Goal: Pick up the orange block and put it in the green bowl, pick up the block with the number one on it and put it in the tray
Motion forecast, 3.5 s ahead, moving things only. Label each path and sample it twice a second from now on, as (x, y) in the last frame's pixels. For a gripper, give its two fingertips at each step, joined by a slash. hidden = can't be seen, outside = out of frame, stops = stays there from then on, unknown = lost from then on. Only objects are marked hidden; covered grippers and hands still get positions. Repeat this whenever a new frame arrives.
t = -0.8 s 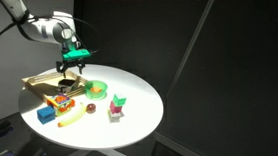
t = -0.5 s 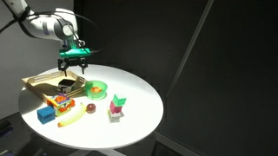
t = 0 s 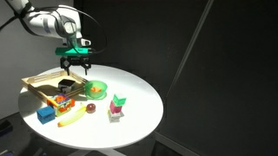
gripper: (86, 75)/(70, 75) (79, 77)/(63, 75) (77, 76)/(61, 73) (74, 78)/(58, 74) (68, 79)/(52, 73) (62, 77)/(47, 70) (57, 73)/(42, 66) (54, 71)/(40, 63)

